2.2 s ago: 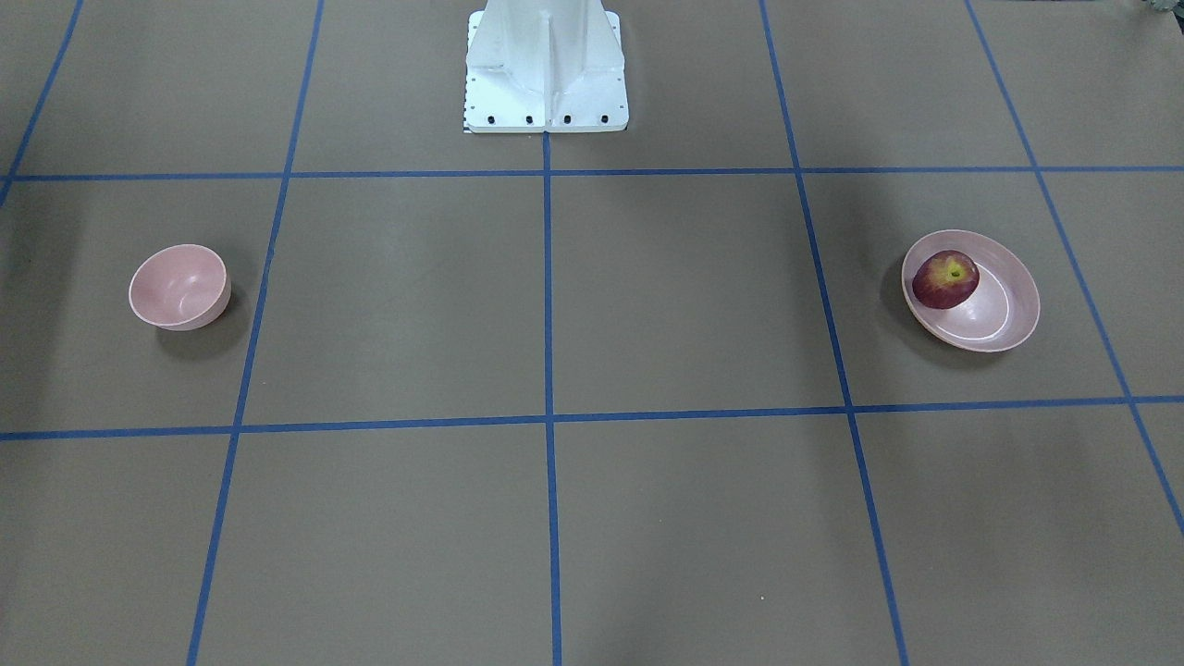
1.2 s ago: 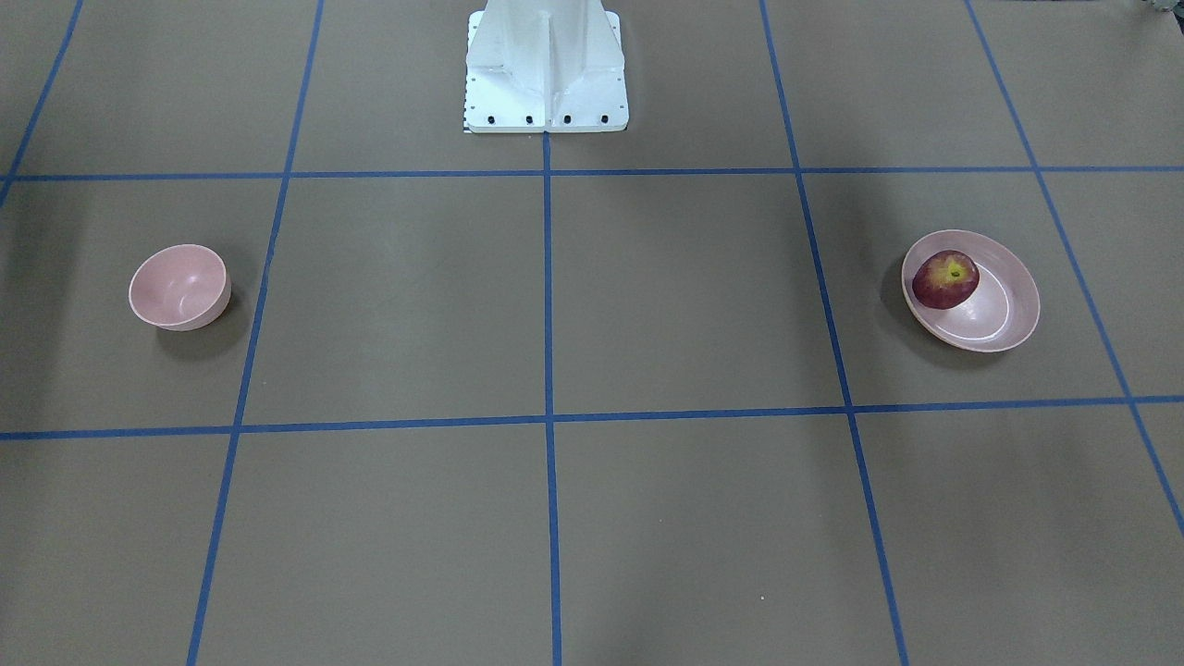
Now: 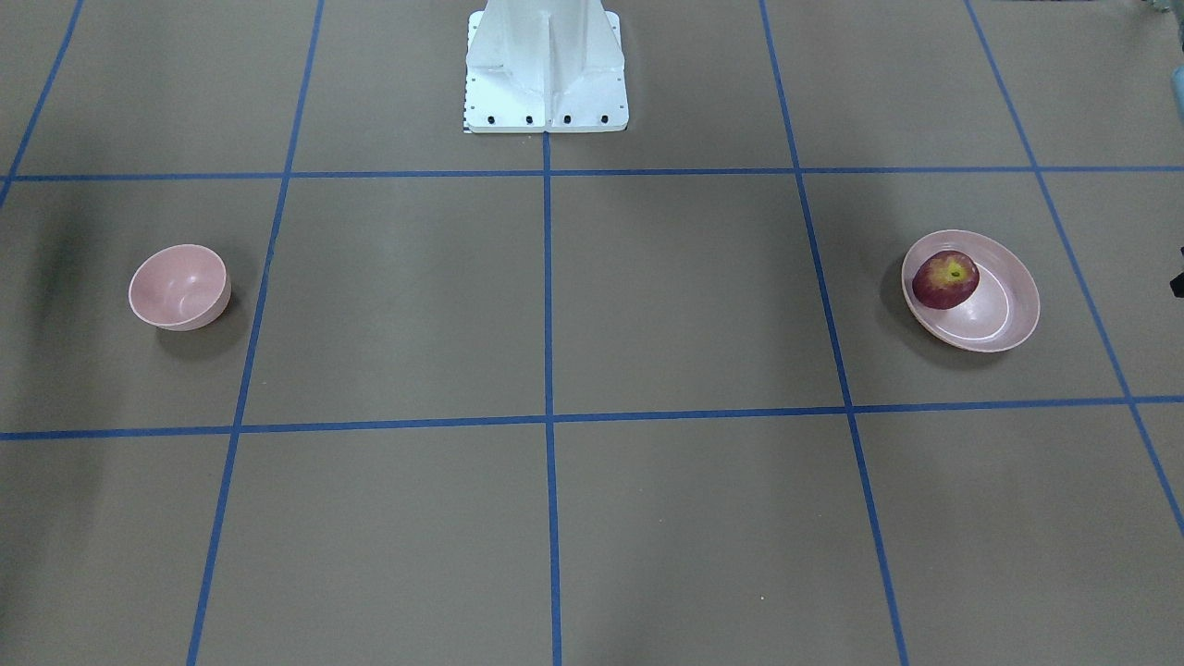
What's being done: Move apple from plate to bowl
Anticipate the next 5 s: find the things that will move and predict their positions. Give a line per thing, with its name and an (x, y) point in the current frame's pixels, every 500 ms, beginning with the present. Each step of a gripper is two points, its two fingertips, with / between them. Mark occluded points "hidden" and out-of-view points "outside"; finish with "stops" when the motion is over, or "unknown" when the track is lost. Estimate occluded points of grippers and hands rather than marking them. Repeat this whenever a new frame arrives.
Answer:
small pink bowl: (179, 287) (179, 287) (179, 287) (179, 287) (184, 285) (209, 277) (235, 268) (274, 284) (313, 300) (350, 312) (377, 309)
robot's left gripper: outside/(1175, 293) outside/(1164, 297) outside/(1159, 296) outside/(1159, 296) outside/(1159, 296) outside/(1154, 299) (1161, 310)/(1092, 305) (1066, 298)/(1002, 296) (1017, 296)/(954, 295) (990, 293)/(928, 291) (981, 290)/(920, 288)
robot's right gripper: outside (95, 323)/(29, 355) (142, 304)/(83, 337) (180, 290)/(126, 324) (175, 300)/(149, 316) (166, 303)/(164, 305) (204, 294)/(202, 295) (254, 316)/(251, 317) (286, 326)/(282, 327) (310, 328)/(307, 329) (342, 323)/(338, 324)

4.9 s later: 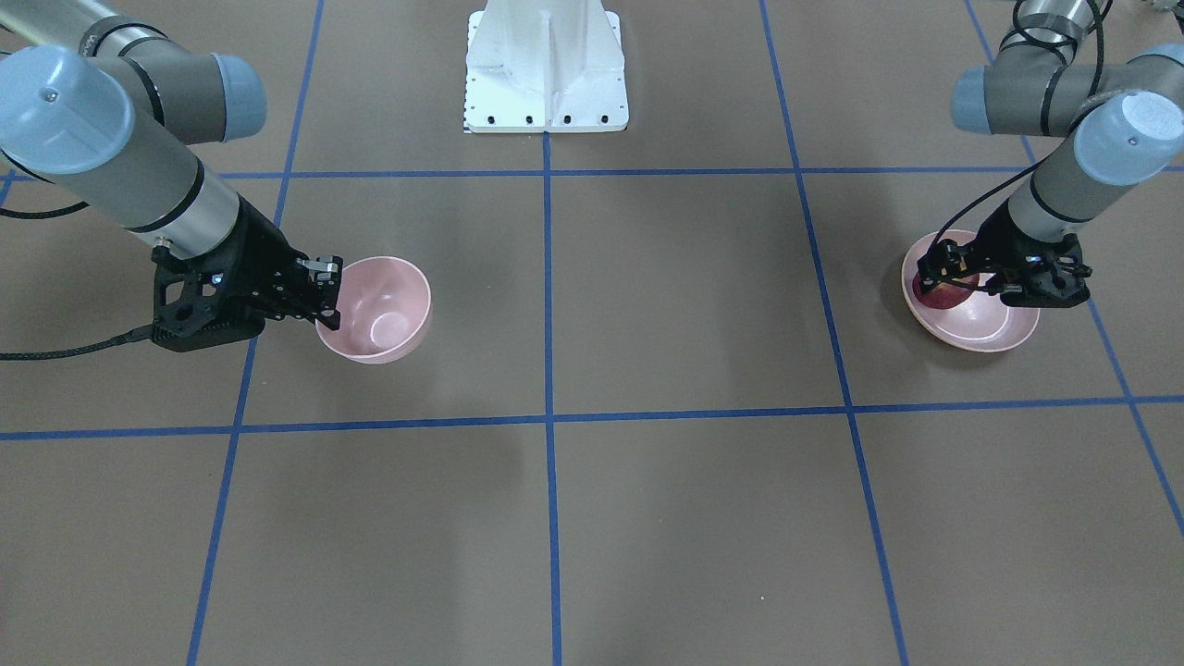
small pink bowl: (374, 309) (397, 309) (416, 307) (439, 310) (461, 313) (491, 326) (524, 345) (551, 361) stops
red apple: (945, 279) (942, 279) (942, 279) (943, 270) (945, 261) (942, 261) (936, 268) (916, 274) (829, 277) (741, 280) (660, 293)
robot's left gripper: (983, 291)/(922, 289) (972, 288)/(912, 285) (974, 286)/(913, 284) (967, 280)/(910, 278) (968, 263)/(918, 261) (965, 256)/(915, 252) (961, 268)/(910, 264) (951, 274)/(899, 270) (924, 282)/(869, 278) (815, 280)/(757, 280) (656, 275)/(594, 281)
robot's right gripper: (337, 324)/(334, 324) (360, 323)/(357, 324) (379, 321)/(376, 322) (391, 319)/(388, 319) (419, 324)/(416, 324) (465, 347)/(462, 348) (504, 372)/(501, 373) (512, 371)/(507, 372) (530, 365)/(489, 370) (469, 377)/(395, 379) (350, 381)/(272, 375)

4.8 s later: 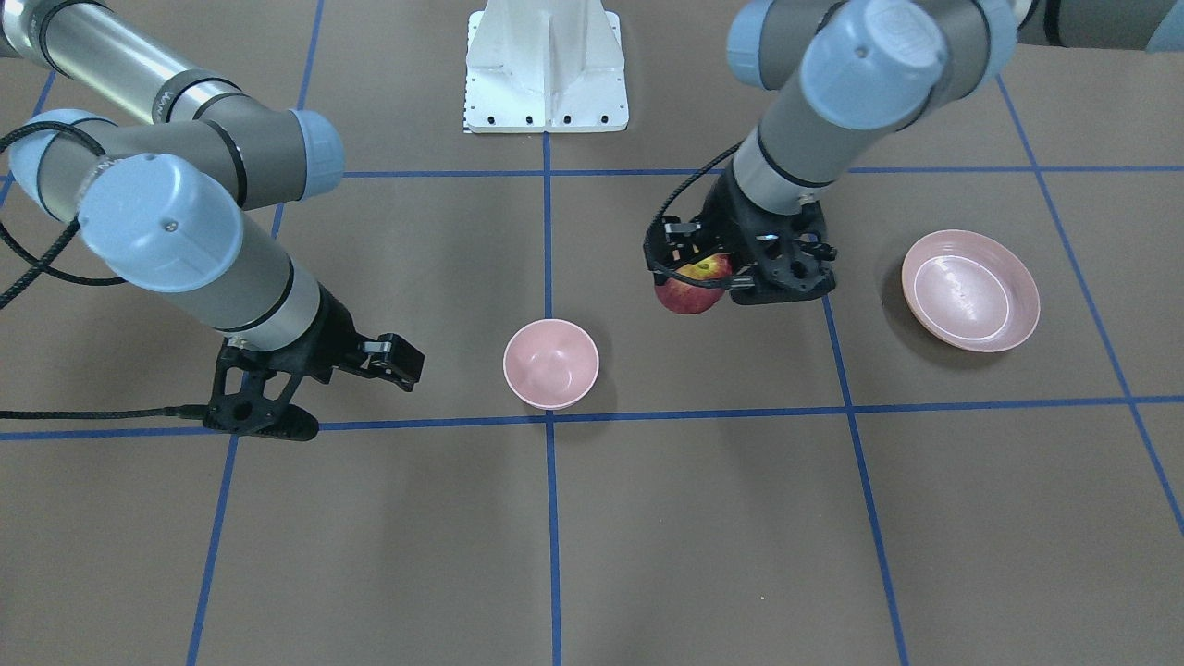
red apple: (692, 281) (618, 309) (550, 336) (550, 347) (551, 357) stops
robot's left gripper: (716, 275)/(656, 278) (610, 281)/(548, 288) (577, 327)/(517, 336) (578, 338)/(521, 347) (577, 352)/(522, 361) (577, 353)/(521, 362) (600, 337)/(532, 347) (756, 354)/(679, 358) (1060, 371)/(975, 365) outside outside
robot's right gripper: (407, 382)/(331, 376) (266, 379)/(185, 379) (183, 364)/(98, 375) (164, 362)/(78, 376) (160, 361)/(74, 375) (158, 362)/(71, 376) (122, 369)/(31, 386) (21, 365)/outside outside outside outside

